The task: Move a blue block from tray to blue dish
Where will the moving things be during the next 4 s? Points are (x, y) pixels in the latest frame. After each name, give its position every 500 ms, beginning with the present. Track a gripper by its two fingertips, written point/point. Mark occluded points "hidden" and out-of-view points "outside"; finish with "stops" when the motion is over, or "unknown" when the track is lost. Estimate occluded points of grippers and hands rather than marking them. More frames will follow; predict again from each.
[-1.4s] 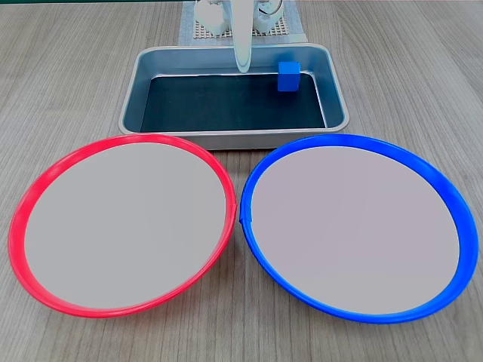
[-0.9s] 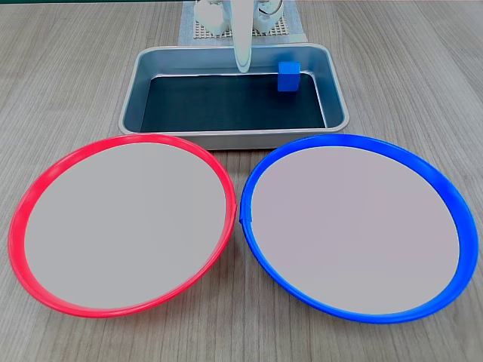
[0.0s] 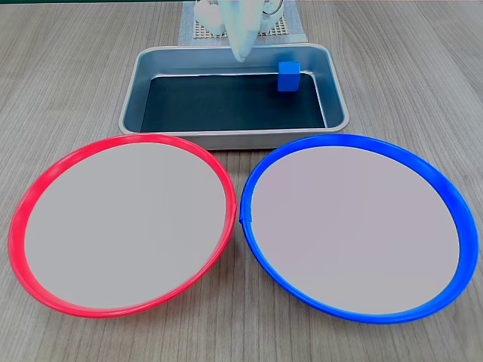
blue block: (288, 76) (288, 76) (278, 77) (306, 88) (325, 140) (343, 192) (362, 244) stops
white robot gripper: (241, 60)/(242, 57) (257, 52)/(303, 52) (259, 79)/(292, 80) (288, 93)/(325, 94) (278, 86)/(302, 85) (267, 80)/(280, 77) (257, 73)/(257, 68) (252, 72)/(253, 66) (250, 71)/(250, 66)

